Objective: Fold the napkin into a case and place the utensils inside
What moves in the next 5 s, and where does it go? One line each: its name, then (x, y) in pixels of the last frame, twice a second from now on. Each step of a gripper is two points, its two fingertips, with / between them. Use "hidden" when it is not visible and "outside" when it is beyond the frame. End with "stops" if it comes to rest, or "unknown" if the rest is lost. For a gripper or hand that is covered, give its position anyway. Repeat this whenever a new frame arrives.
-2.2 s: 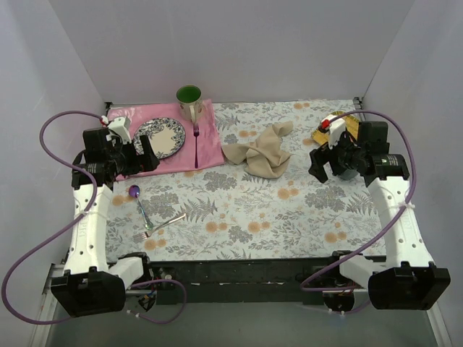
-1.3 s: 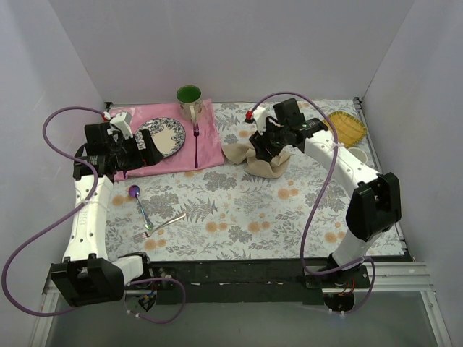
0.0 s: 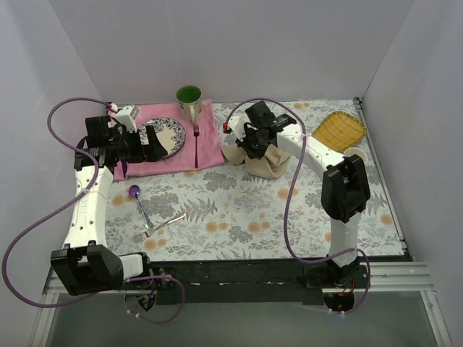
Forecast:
beige cloth napkin: (263, 152) (254, 163) (245, 173) (249, 181) (254, 182) (254, 181) (254, 181) (254, 181) (254, 181) (254, 182) (261, 194)
robot's left gripper: (145, 153)/(167, 152) (151, 143)/(172, 152) (187, 172)/(200, 185) (227, 203)/(232, 219) (248, 231)/(247, 244) (255, 228)/(255, 239) (255, 233)/(255, 234) (262, 227)/(264, 236) (259, 226)/(262, 234) (258, 227)/(259, 229) (267, 191)/(268, 193)
robot's right gripper: (250, 157)/(250, 157) (252, 131)/(252, 131) (263, 119)/(263, 119) (282, 126)/(282, 126) (302, 138)/(302, 138) (306, 139)/(306, 139) (306, 139)/(306, 139) (306, 141)/(306, 141) (306, 141)/(306, 141) (304, 142)/(304, 142) (309, 141)/(309, 141)

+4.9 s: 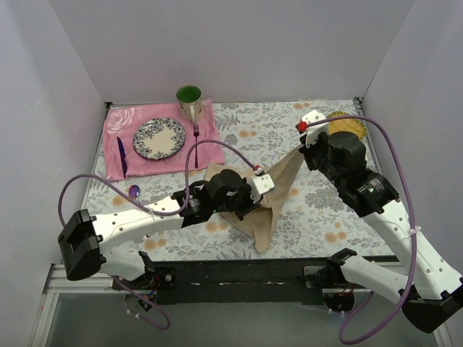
beige cloth napkin: (258, 195) (268, 189) (244, 170) (231, 180) (223, 195) (220, 202) stops
robot's left gripper: (261, 204)/(261, 205) (229, 127)/(230, 129) (219, 120)/(220, 122) (199, 129)/(200, 131) (183, 161)/(185, 161) (191, 163)/(192, 163) (192, 162)/(193, 162) (190, 164)/(191, 163) (184, 164)/(185, 164) stops
robot's right gripper: (304, 144)/(304, 144) (310, 129)/(310, 129) (308, 112)/(308, 112) (298, 114)/(298, 114) (270, 156)/(271, 154) (268, 147)/(284, 141) (256, 145)/(272, 139) (259, 150)/(275, 143) (283, 150)/(299, 142) (287, 136)/(303, 131) (274, 144)/(289, 144)

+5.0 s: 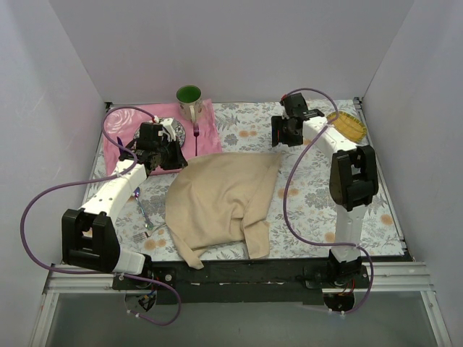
robot's left gripper: (186, 164)/(187, 163) (186, 166)/(187, 165) (180, 169)/(181, 169) (172, 166)/(180, 164) (172, 160)/(177, 159) (165, 158)/(169, 157) (166, 163)/(171, 162) (161, 162)/(171, 160) (165, 165)/(174, 163) (170, 166)/(176, 164) (173, 161)/(178, 158)
robot's right gripper: (274, 146)/(289, 145) (278, 154)/(288, 154) (284, 153)/(284, 153) (282, 148)/(282, 148) stops

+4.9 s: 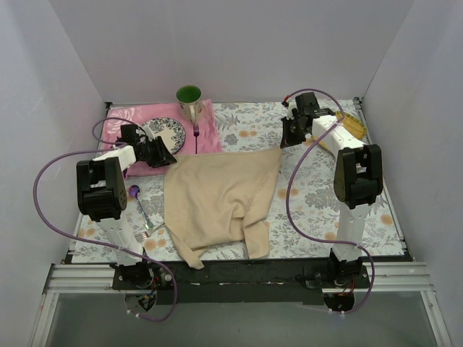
beige cloth napkin: (219, 198) (219, 198) (220, 197) (224, 188) (230, 174) (236, 162) (237, 200) (238, 198) stops
robot's left gripper: (172, 163)/(176, 161) (177, 161)/(181, 158) (176, 162)/(177, 162) (159, 101)/(161, 101) (129, 94)/(132, 96) (140, 80)/(142, 81) (177, 137)/(178, 137) (164, 126)/(178, 125) (172, 133)/(183, 133) (173, 134)/(184, 134) (180, 136)/(190, 137)
robot's right gripper: (283, 147)/(283, 147) (283, 146)/(283, 146) (284, 146)/(284, 146) (304, 100)/(304, 100) (350, 91)/(350, 91) (347, 77)/(347, 77) (304, 129)/(304, 129) (297, 114)/(310, 106) (296, 131)/(306, 126) (294, 133)/(302, 130) (294, 132)/(294, 132)

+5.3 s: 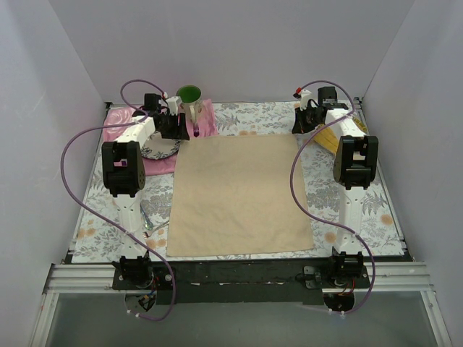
beige cloth napkin: (239, 196) (239, 196) (239, 196) (239, 195) (240, 191) (241, 194) (240, 204) stops
robot's left gripper: (180, 138)/(190, 139) (185, 135)/(189, 135) (182, 136)/(190, 137) (185, 135)/(186, 135) (186, 126)/(187, 126) (178, 136)/(178, 136) (175, 190)/(176, 191) (185, 200)/(186, 200) (185, 196)/(186, 197) stops
robot's right gripper: (293, 132)/(293, 132) (293, 132)/(293, 132) (293, 132)/(293, 132) (293, 132)/(293, 132) (296, 122)/(296, 122) (304, 132)/(304, 132) (307, 183)/(307, 183) (308, 191)/(308, 191) (295, 187)/(305, 182) (289, 188)/(298, 188) (286, 185)/(293, 186)

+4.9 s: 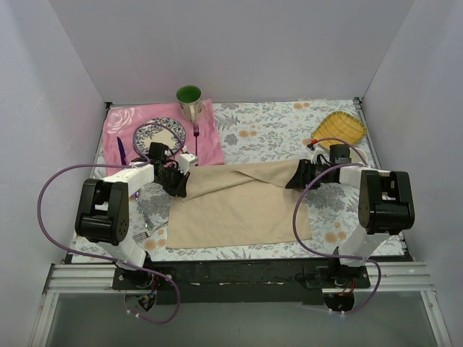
beige cloth napkin: (239, 205) (239, 204) (239, 203) (239, 203) (239, 204) (238, 207) (244, 201) (250, 196) stops
robot's left gripper: (185, 195)/(186, 195) (185, 194)/(186, 195) (186, 193)/(187, 194) (186, 185)/(187, 186) (177, 193)/(178, 195) (175, 210)/(175, 211) (183, 205)/(184, 206) (189, 197)/(190, 198) (185, 204)/(186, 205) (186, 215)/(186, 216) (186, 211)/(186, 212)
robot's right gripper: (286, 186)/(293, 186) (286, 183)/(292, 184) (286, 183)/(290, 183) (288, 171)/(288, 171) (301, 193)/(301, 193) (305, 213)/(305, 213) (307, 211)/(307, 211) (316, 197)/(316, 197) (319, 214)/(319, 214) stops

